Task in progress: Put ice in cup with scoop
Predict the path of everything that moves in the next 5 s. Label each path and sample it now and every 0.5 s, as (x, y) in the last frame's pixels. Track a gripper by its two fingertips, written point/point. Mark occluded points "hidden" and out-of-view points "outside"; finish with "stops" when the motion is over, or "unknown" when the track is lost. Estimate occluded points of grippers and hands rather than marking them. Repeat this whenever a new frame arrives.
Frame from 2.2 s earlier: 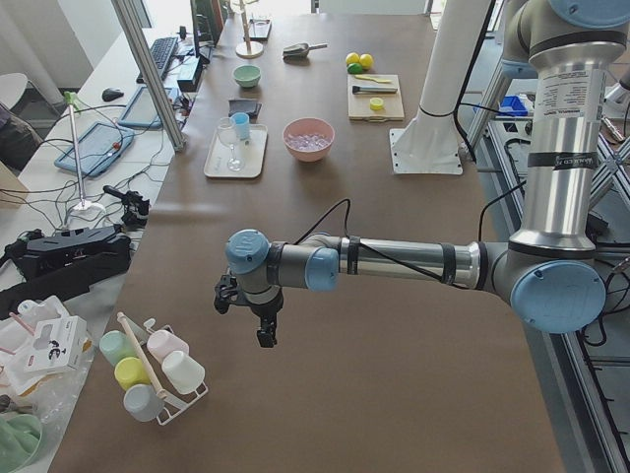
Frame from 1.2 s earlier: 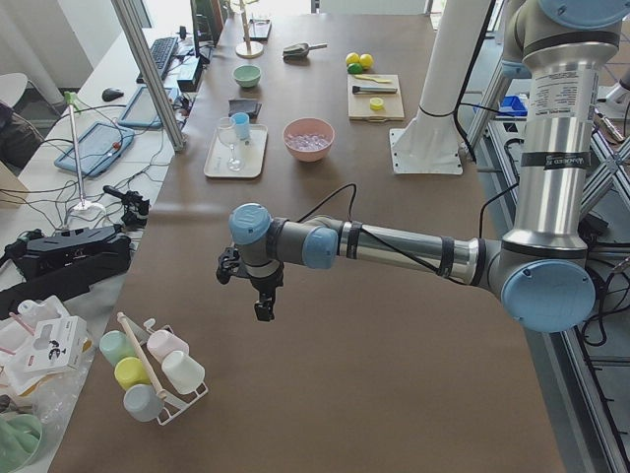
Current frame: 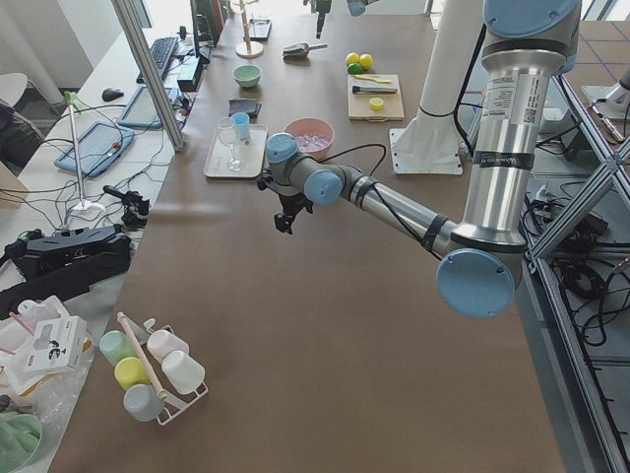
metal scoop: (299, 50) (299, 50) (299, 50) (299, 50) (299, 50) (299, 50) (299, 47) (297, 39) (295, 31) (293, 35) (291, 57)
left gripper: (289, 234)/(281, 229) (290, 223)/(281, 218) (291, 212)/(281, 207) (292, 200)/(283, 195) (295, 188)/(287, 184) (298, 176)/(291, 172) (299, 169)/(293, 165) stops
right gripper: (318, 38)/(319, 35) (319, 43)/(320, 40) (320, 47)/(321, 44) (321, 50)/(322, 46) (322, 50)/(323, 47) (323, 50)/(323, 47) (323, 46)/(322, 43) (320, 34)/(318, 31) (317, 22)/(314, 20) (311, 19)/(308, 18) (302, 31)/(298, 30)

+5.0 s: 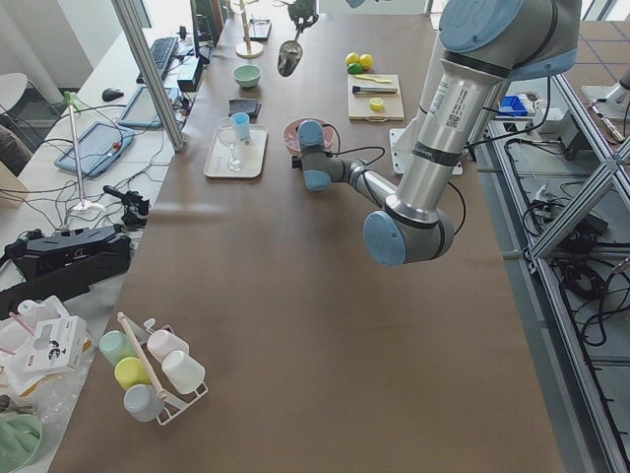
metal scoop: (290, 56) (298, 67) (304, 78) (304, 88) (304, 98) (308, 104) (309, 108) (309, 112) (309, 115) (308, 119) (307, 122)
right gripper: (301, 31)/(297, 30) (307, 39)/(303, 39) (312, 48)/(308, 48) (312, 58)/(308, 58) (311, 68)/(307, 68) (313, 75)/(309, 75) (314, 81)/(310, 81) (315, 86)/(310, 86) (315, 91)/(310, 91) (314, 95)/(310, 95) (313, 99)/(309, 99)

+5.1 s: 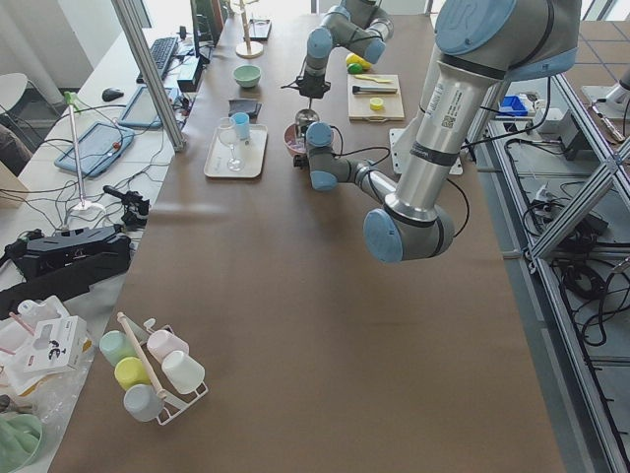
metal scoop: (307, 123) (304, 125) (305, 125) (307, 125) (311, 125) (308, 116) (302, 103) (282, 86) (265, 78) (252, 84) (246, 87)
left gripper: (301, 167)/(295, 164) (302, 167)/(295, 164) (302, 167)/(295, 164) (302, 167)/(295, 164) (303, 167)/(296, 164) (303, 167)/(296, 164) (303, 167)/(296, 164) (302, 167)/(296, 164) (301, 168)/(295, 165) (301, 170)/(295, 166) (291, 192)/(283, 187)
right gripper: (313, 100)/(309, 100) (311, 102)/(307, 101) (312, 103)/(308, 102) (314, 104)/(310, 103) (318, 109)/(314, 108) (317, 102)/(313, 101) (314, 91)/(310, 89) (304, 76)/(301, 74) (292, 67)/(289, 65) (278, 67)/(275, 64) (272, 67)/(269, 64)

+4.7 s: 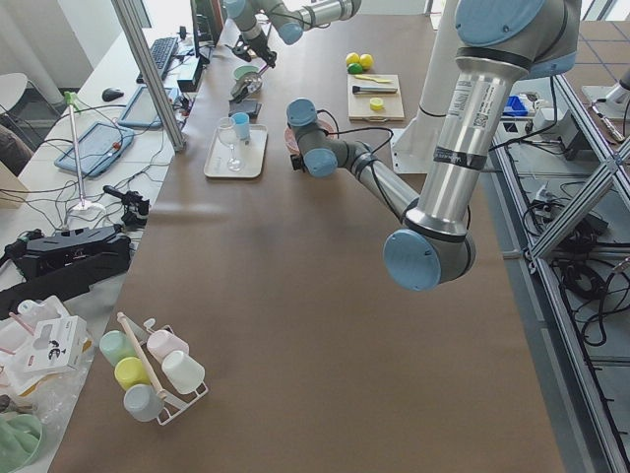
metal scoop: (247, 86) (246, 89) (247, 91) (250, 92) (253, 89) (255, 84) (258, 78) (270, 60) (281, 42) (292, 28) (293, 34)
left gripper: (301, 170)/(294, 167) (284, 207)/(275, 202) (274, 249)/(267, 243) (267, 293)/(264, 288) (266, 321)/(264, 315) (265, 343)/(265, 337) (265, 363)/(266, 357) (264, 361)/(265, 355) (263, 359)/(264, 353) stops
right gripper: (273, 67)/(270, 64) (271, 67)/(268, 64) (272, 67)/(268, 64) (273, 67)/(269, 64) (276, 64)/(272, 61) (278, 61)/(275, 58) (282, 56)/(279, 53) (294, 47)/(292, 44) (307, 38)/(305, 34) (318, 30)/(317, 26) (320, 37)/(319, 33)

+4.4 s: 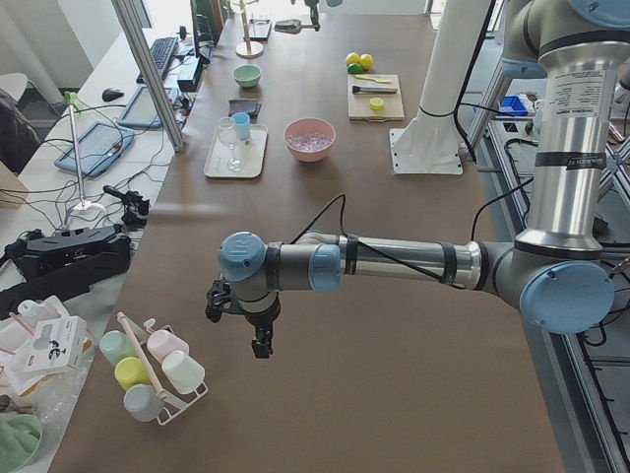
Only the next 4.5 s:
metal scoop: (291, 27) (293, 34) (295, 41) (296, 46) stops
right gripper: (318, 30)/(317, 26) (320, 36)/(319, 32) (322, 42)/(321, 38) (323, 45)/(322, 42) (322, 43)/(321, 39) (321, 40)/(320, 37) (320, 38)/(320, 35) outside outside outside

